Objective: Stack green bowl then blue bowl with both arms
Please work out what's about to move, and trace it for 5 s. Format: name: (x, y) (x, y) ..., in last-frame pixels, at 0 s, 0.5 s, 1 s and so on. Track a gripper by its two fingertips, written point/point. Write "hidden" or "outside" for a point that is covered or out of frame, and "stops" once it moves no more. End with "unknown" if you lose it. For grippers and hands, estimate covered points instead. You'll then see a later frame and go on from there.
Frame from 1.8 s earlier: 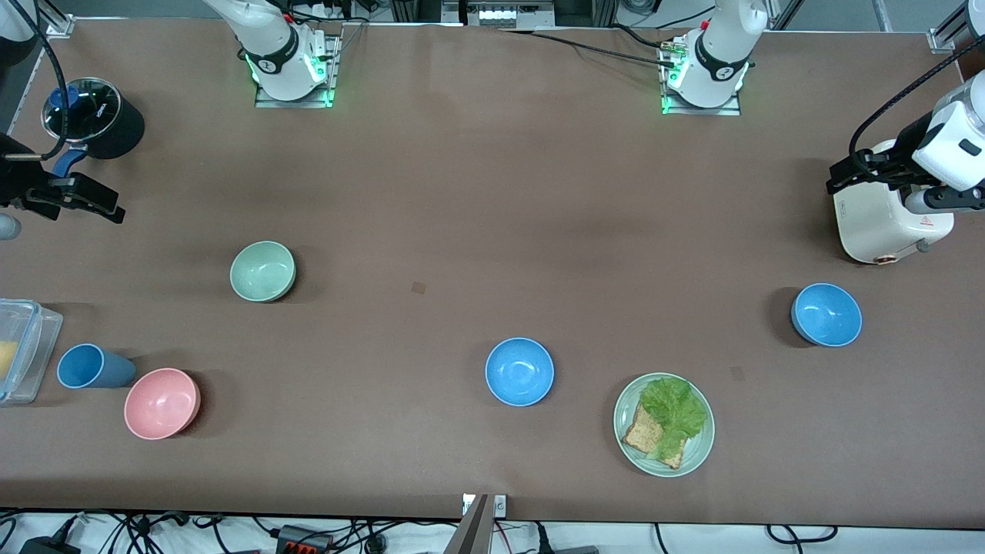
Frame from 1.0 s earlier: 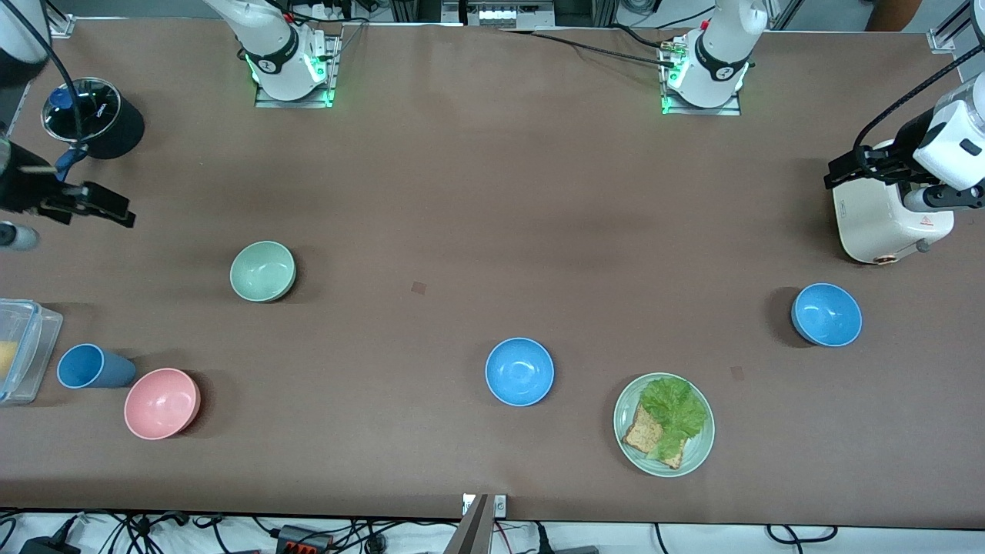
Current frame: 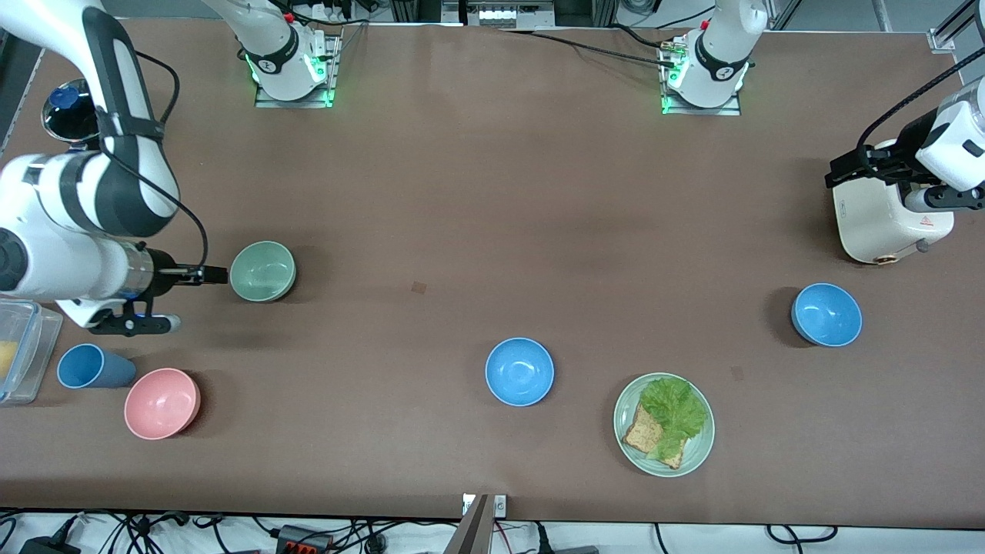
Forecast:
green bowl: (262, 271) (262, 271) (263, 272) (266, 275) (311, 275) (428, 263) (501, 253) (516, 252) stops
blue bowl: (827, 314) (827, 314) (827, 314) (827, 314) (827, 314) (827, 314) (827, 314) (827, 314) (827, 314) (825, 312) (812, 299)
robot's left gripper: (828, 183)/(882, 181) (834, 188)/(888, 186) (845, 195)/(899, 191) (857, 209)/(908, 201) (877, 258)/(922, 247) (857, 303)/(900, 296) (848, 322)/(891, 319) (841, 325)/(881, 322) (841, 326)/(867, 325) (844, 323)/(848, 323) (837, 316)/(839, 317)
robot's right gripper: (176, 278)/(222, 278) (205, 278)/(247, 278) (218, 274)/(254, 275) (231, 272)/(241, 272) (267, 281)/(269, 281) (400, 265)/(402, 264) (481, 251)/(483, 251) (486, 247)/(497, 247) (411, 264)/(456, 268) (276, 298)/(323, 313) (167, 300)/(218, 311)

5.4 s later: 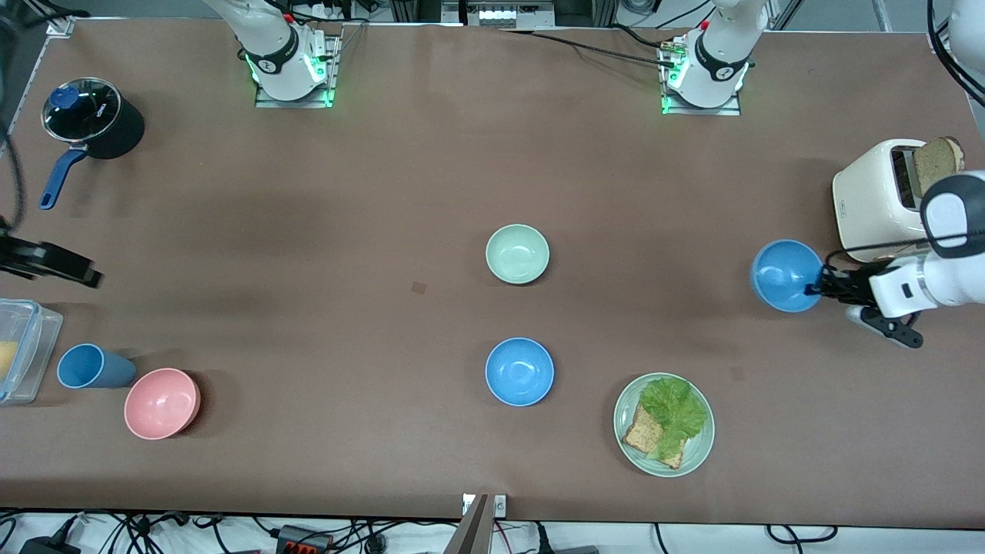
blue bowl: (788, 275) (704, 265) (621, 254) (539, 243) (531, 240) (524, 237) (520, 237) (518, 243) (517, 252) stops
robot's left gripper: (807, 291)/(809, 292) (708, 256)/(710, 256) (605, 244)/(607, 243) (560, 241)/(562, 241) (557, 238)/(559, 239) (556, 243)/(558, 243) (543, 239)/(545, 239) (545, 248)/(547, 248) (547, 258)/(568, 260) (564, 262)/(589, 263) (596, 278)/(643, 281)
robot's right gripper: (41, 274)/(99, 281) (20, 251)/(82, 255) (45, 234)/(104, 238) (44, 221)/(103, 224) (47, 214)/(106, 217) stops

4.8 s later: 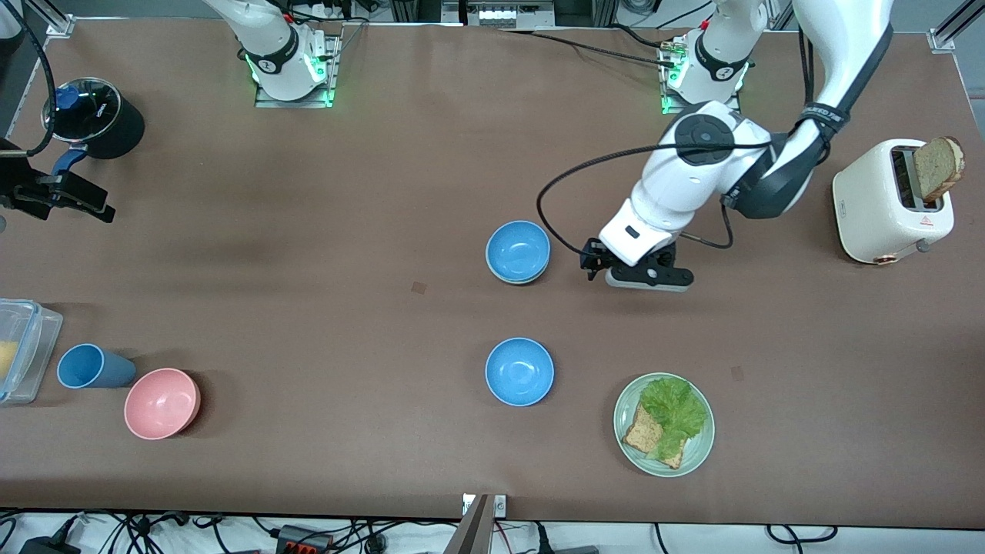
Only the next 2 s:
robot's left gripper: (591, 276)/(633, 279) (619, 268)/(667, 274) (735, 256)/(786, 261) (802, 197)/(861, 200) (793, 195)/(852, 199)

